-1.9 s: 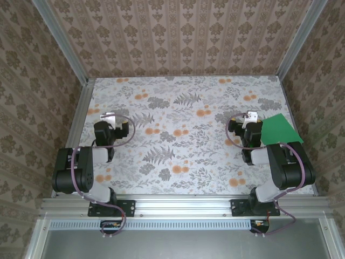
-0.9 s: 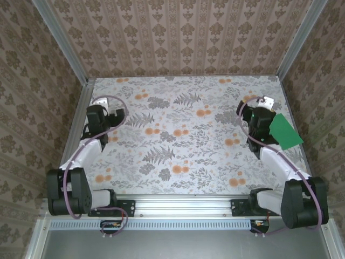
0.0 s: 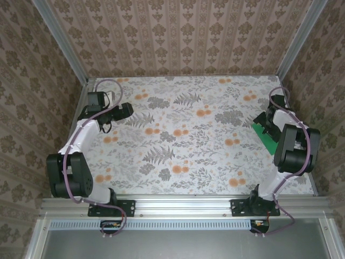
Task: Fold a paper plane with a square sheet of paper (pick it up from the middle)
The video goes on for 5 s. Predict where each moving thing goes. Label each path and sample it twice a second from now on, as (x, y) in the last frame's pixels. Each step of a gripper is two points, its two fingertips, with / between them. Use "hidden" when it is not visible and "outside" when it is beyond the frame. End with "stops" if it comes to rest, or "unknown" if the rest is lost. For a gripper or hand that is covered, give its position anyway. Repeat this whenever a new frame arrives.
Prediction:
green paper sheet: (277, 134) (275, 133) (252, 126) (227, 132) (207, 137) (207, 137) (207, 137) (207, 137) (203, 137) (186, 133) (181, 136)
robot's left gripper: (113, 115)/(130, 109) (115, 114)/(131, 109) (116, 114)/(132, 109) (121, 114)/(137, 110) (127, 118)/(143, 113) (127, 120)/(143, 115) (128, 122)/(143, 116) (128, 122)/(143, 116) (130, 122)/(146, 117) (148, 127)/(158, 122) (158, 128)/(167, 124)
robot's right gripper: (260, 124)/(273, 137) (252, 126)/(265, 139) (232, 122)/(245, 133) (199, 134)/(214, 141) (199, 134)/(217, 137) (198, 129)/(216, 133) (198, 132)/(216, 136) (199, 132)/(214, 136) (200, 133)/(208, 136) (180, 125)/(184, 127) (180, 132)/(184, 134)

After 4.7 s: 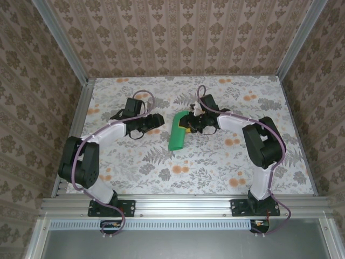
green paper sheet: (180, 131) (183, 140) stops
robot's left gripper: (154, 126)/(163, 122) (159, 129)/(168, 125) (161, 129)/(169, 126) (165, 131)/(172, 128) (164, 135)/(171, 132) (162, 134)/(168, 131) (163, 135)/(169, 131) (168, 135)/(173, 132) (171, 136)/(176, 134) (175, 137)/(178, 135) (178, 139)/(180, 138)
robot's right gripper: (178, 126)/(181, 128) (183, 136)/(187, 138) (185, 138)/(189, 139) stops

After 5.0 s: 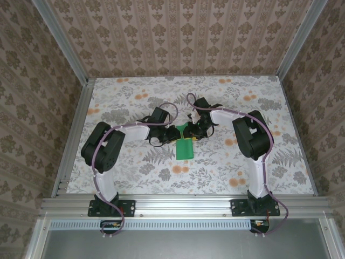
robot's right gripper: (185, 139)/(189, 140) (185, 139)/(189, 140) (185, 137)/(192, 139) (189, 132)/(194, 133) (186, 141)/(190, 142) (187, 142)/(191, 143) (189, 142)/(192, 143) (187, 143)/(190, 145) (188, 152)/(191, 154) stops

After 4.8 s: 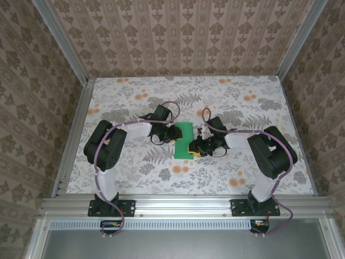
robot's right gripper: (188, 151)/(190, 153) (188, 152)/(191, 154) (187, 151)/(191, 153) (188, 137)/(195, 139) (186, 136)/(193, 137) (187, 137)/(191, 138) stops

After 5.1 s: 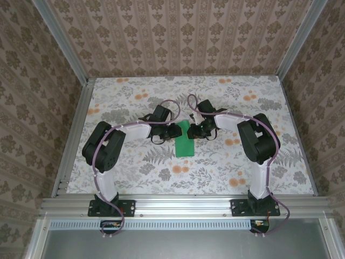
robot's right gripper: (189, 138)/(192, 138) (189, 138)/(192, 138) (189, 138)/(192, 138) (189, 137)/(193, 138) (189, 137)/(193, 138) (188, 136)/(193, 137) (190, 130)/(193, 131) (190, 150)/(192, 150) (189, 149)/(191, 150) (193, 155)/(195, 155) (185, 135)/(187, 135)

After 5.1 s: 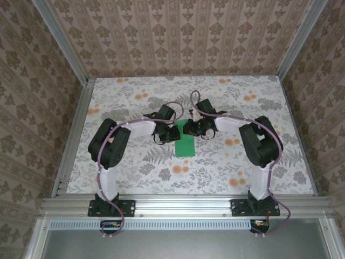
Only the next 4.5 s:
green paper sheet: (184, 138) (184, 139) (184, 139) (185, 139) (186, 139) (186, 138) (186, 138) (184, 141) (180, 144) (180, 143)
robot's left gripper: (176, 140)/(178, 140) (176, 140)/(178, 140) (176, 140)/(178, 140) (177, 140)/(179, 140) (177, 140)/(179, 140) (177, 140)/(179, 140) (177, 140)/(179, 140) (177, 140)/(179, 140) (171, 141)/(173, 140) (163, 142)/(166, 141)
robot's right gripper: (183, 133)/(185, 133) (187, 129)/(189, 130) (187, 126)/(189, 126) (189, 122)/(191, 122) (191, 122)/(192, 123) (189, 139)/(191, 140) (191, 145)/(193, 146) (191, 151)/(193, 152) (182, 156)/(184, 157) (174, 137)/(176, 137)

